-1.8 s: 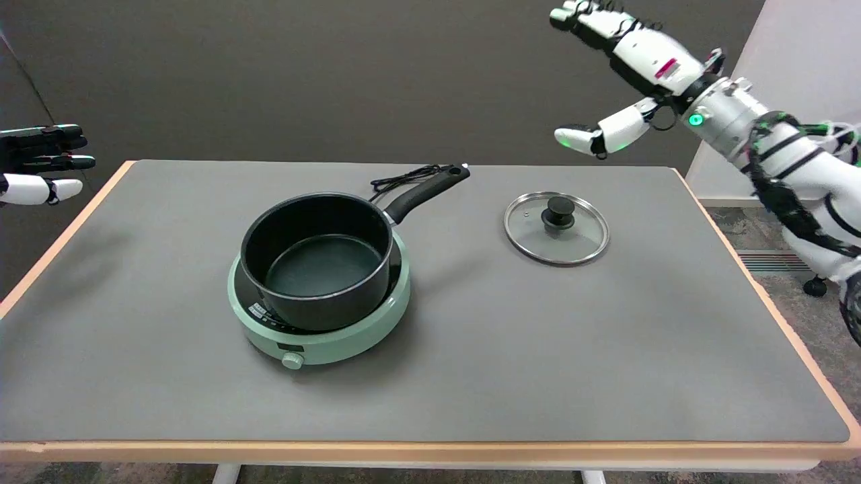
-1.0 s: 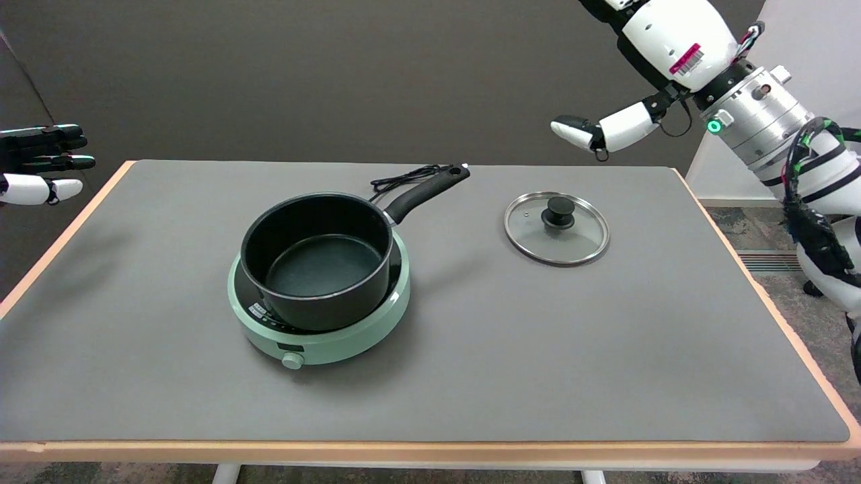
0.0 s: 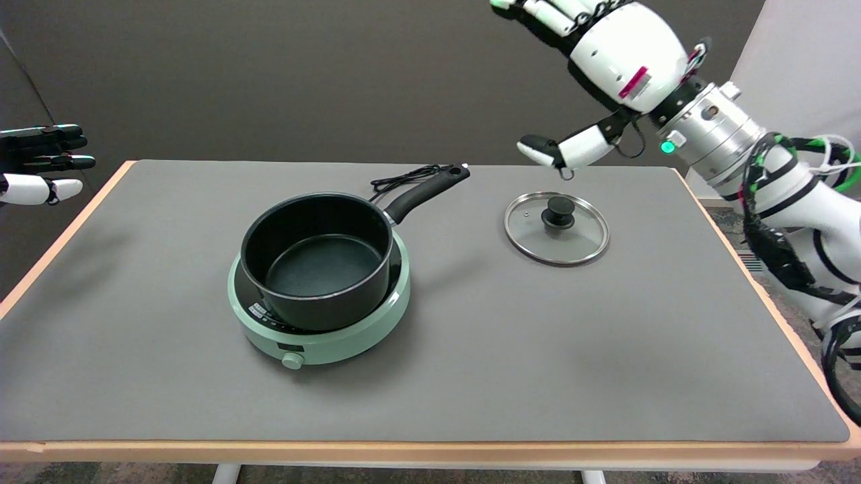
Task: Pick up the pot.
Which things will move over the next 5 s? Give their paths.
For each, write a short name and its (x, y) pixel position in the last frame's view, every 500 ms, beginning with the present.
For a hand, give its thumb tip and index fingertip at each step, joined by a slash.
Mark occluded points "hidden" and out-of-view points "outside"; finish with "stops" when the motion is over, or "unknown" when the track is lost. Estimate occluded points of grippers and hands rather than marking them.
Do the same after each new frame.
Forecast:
right robot hand: (519, 145)/(492, 1) (492, 166)/(457, 35) (468, 184)/(425, 65) (465, 184)/(426, 58) (461, 183)/(435, 48) (463, 178)/(441, 44) (465, 174)/(447, 40) (467, 170)/(450, 36) (468, 168)/(448, 35) (469, 164)/(448, 41) (474, 153)/(453, 72)

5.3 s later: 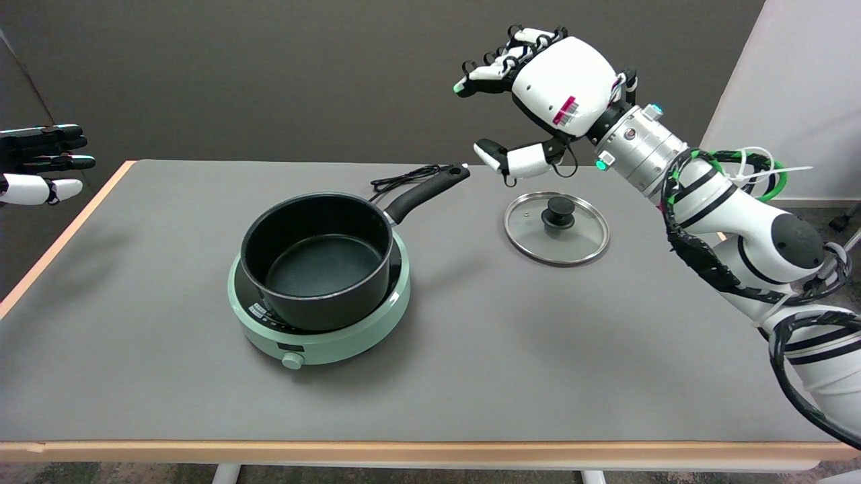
right robot hand: (476, 147)/(456, 90) (497, 178)/(453, 67) (518, 209)/(450, 44) (520, 215)/(442, 36) (515, 206)/(435, 35) (500, 212)/(411, 50) (480, 222)/(378, 81) (460, 233)/(346, 112) (454, 241)/(351, 132) (451, 246)/(355, 140) (448, 251)/(356, 142)

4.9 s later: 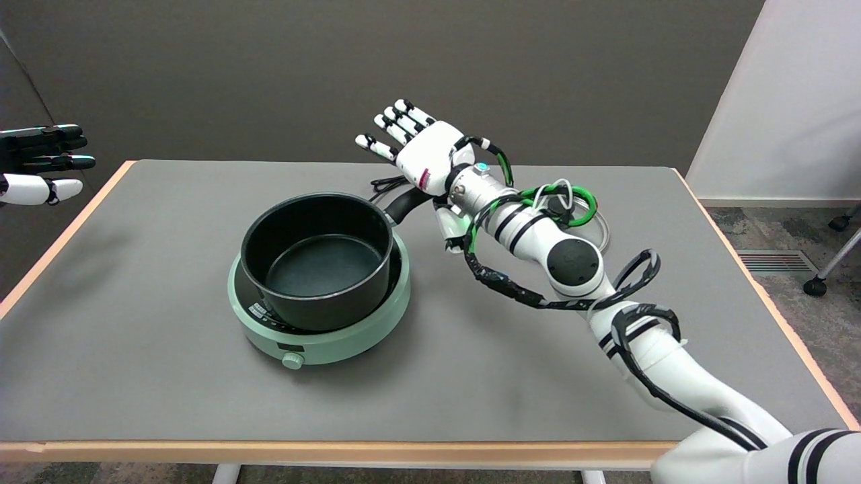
black saucepan: (326, 255) (326, 255) (326, 255) (326, 255) (326, 255) (326, 255) (328, 254) (330, 247) (328, 242) (327, 237) (328, 233)
right robot hand: (449, 250)/(358, 140) (444, 257)/(351, 148) (441, 259)/(354, 158) (441, 259)/(363, 167) (441, 258)/(371, 176) (443, 258)/(379, 188) (444, 257)/(386, 190) (444, 252)/(395, 191) (446, 238)/(400, 188) (438, 227)/(404, 185) (422, 217)/(407, 182)

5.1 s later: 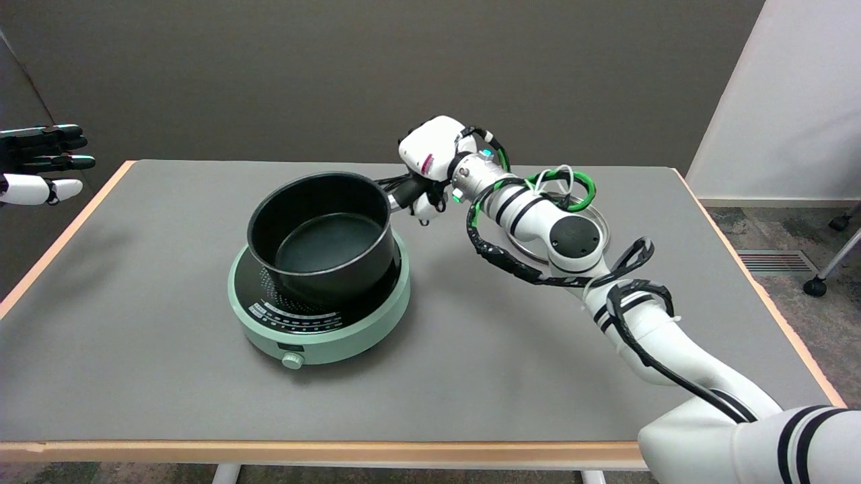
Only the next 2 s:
black saucepan: (328, 233) (339, 207) (354, 203) (383, 188) (422, 168)
right robot hand: (418, 215)/(408, 182) (424, 200)/(420, 176) (439, 196)/(435, 172) (469, 186)/(468, 162) (508, 178)/(514, 154)

